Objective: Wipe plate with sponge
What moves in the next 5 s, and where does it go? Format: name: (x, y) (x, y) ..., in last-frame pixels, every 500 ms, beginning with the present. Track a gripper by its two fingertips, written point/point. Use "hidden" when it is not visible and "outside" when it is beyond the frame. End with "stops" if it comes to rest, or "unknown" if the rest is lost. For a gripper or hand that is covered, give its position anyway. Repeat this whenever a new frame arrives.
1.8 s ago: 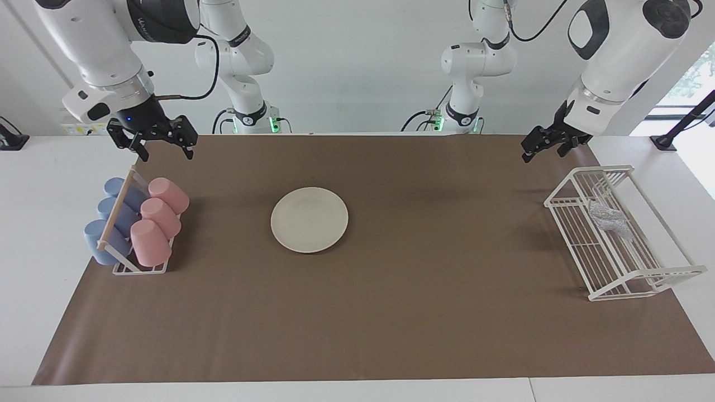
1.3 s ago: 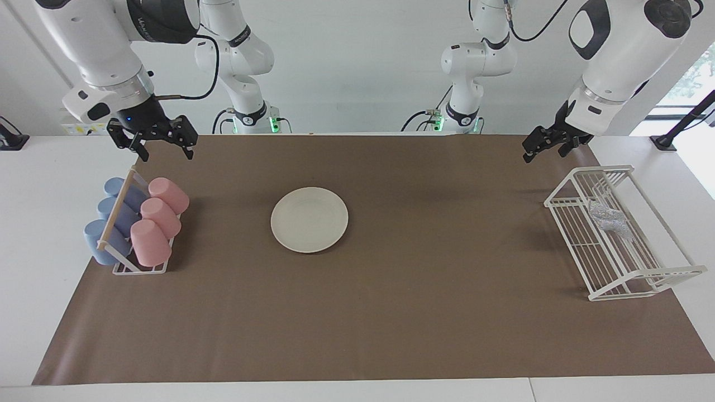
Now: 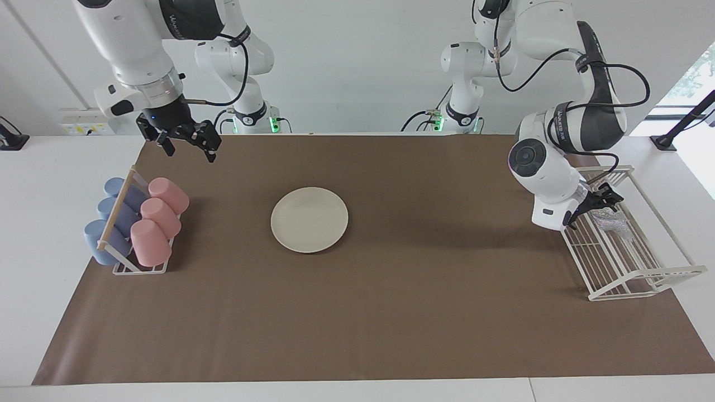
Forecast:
silvery white sponge: (609, 218) (609, 218) (612, 222) (608, 225) (551, 216) (479, 198) (433, 179) (417, 172) (410, 166) stops
robot's left gripper: (578, 226)/(615, 209) (583, 227)/(618, 210) (601, 221)/(608, 218) (600, 221)/(601, 220) (553, 216)/(554, 215) (479, 192)/(480, 192) (435, 170)/(436, 171) (423, 163)/(423, 164) stops
robot's right gripper: (177, 153)/(215, 159) (195, 142)/(226, 155) (237, 124)/(261, 144) (289, 130)/(303, 154) (322, 138)/(333, 164) (369, 160)/(375, 186) (391, 159)/(396, 184) (399, 155)/(406, 180) (401, 159)/(407, 183) (402, 166)/(407, 185) (404, 171)/(406, 180)

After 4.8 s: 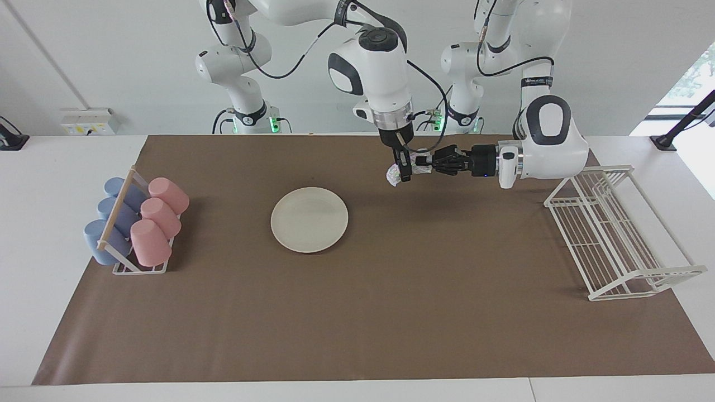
silvery white sponge: (409, 166) (409, 166) (400, 173) (363, 201) (342, 208) (322, 215) (308, 220) (319, 214) (316, 215) (299, 224) (313, 217)
robot's left gripper: (418, 161)/(418, 162) (418, 161)/(418, 162) (416, 158)/(417, 162) (421, 152)/(424, 167) (433, 161)/(443, 173) (442, 164)/(455, 176) (446, 166)/(459, 177) stops
robot's right gripper: (404, 170)/(406, 181) (405, 173)/(406, 177) (402, 176)/(402, 179) (364, 205)/(366, 208) (337, 214)/(339, 217) (322, 218)/(323, 220) (298, 227)/(300, 229) (317, 219)/(319, 221) (322, 218)/(324, 220) (290, 230)/(292, 232) (319, 219)/(320, 221)

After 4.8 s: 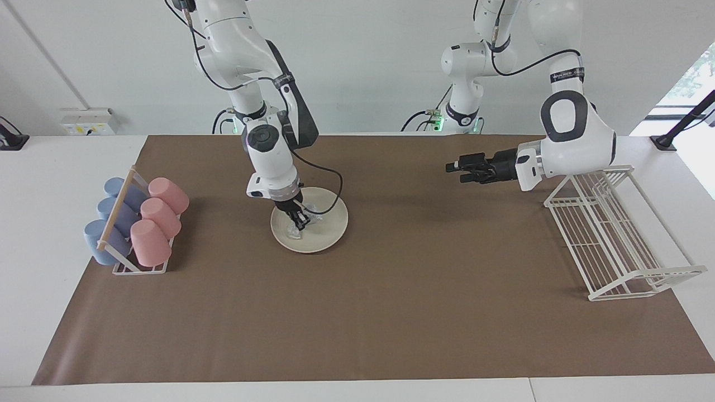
silvery white sponge: (303, 222) (329, 209) (348, 202) (381, 174) (390, 167) (391, 166) (391, 167) (390, 168) (394, 172) (406, 180) (418, 185)
robot's left gripper: (448, 169)/(461, 179) (448, 169)/(461, 179) (449, 170)/(462, 180) (444, 169)/(455, 183) (436, 150)/(440, 170) (408, 151)/(414, 172) (404, 158)/(406, 164) (405, 160)/(405, 161) (406, 162)/(407, 163) (415, 172)/(416, 173) (426, 176)/(427, 176)
robot's right gripper: (301, 227)/(303, 229) (326, 215)/(327, 218) (344, 209)/(345, 211) (377, 178)/(378, 181) (387, 171)/(387, 174) (387, 172)/(388, 175) (386, 173)/(387, 176) (385, 173)/(386, 177) (370, 167)/(377, 190) (309, 166)/(333, 185) (238, 154)/(272, 165)

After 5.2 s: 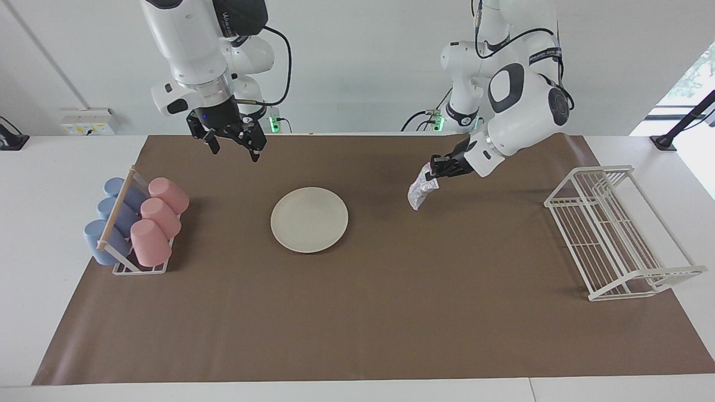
silvery white sponge: (422, 186) (448, 188) (491, 175) (536, 161) (579, 182) (615, 210) (616, 216) (608, 220) stops
robot's left gripper: (428, 177)/(429, 178) (439, 181)/(440, 181) (487, 161)/(488, 161) (526, 152)/(527, 151) (565, 171)/(566, 170) (601, 205)/(602, 204) (601, 212)/(602, 211) (593, 216)/(596, 215) (582, 222)/(605, 207) (576, 224)/(607, 205) (568, 211)/(605, 192)
robot's right gripper: (219, 152)/(255, 159) (183, 153)/(223, 154) (181, 151)/(221, 150) (170, 152)/(209, 152) (164, 152)/(204, 152) stops

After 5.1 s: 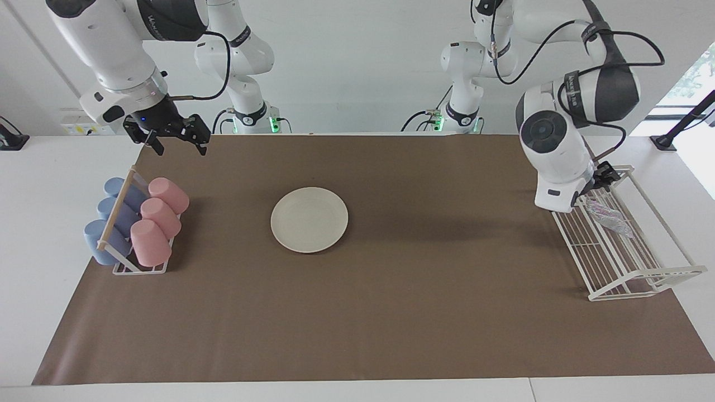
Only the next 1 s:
robot's left gripper: (568, 206)/(606, 187) (558, 175)/(594, 161) (544, 138)/(580, 131)

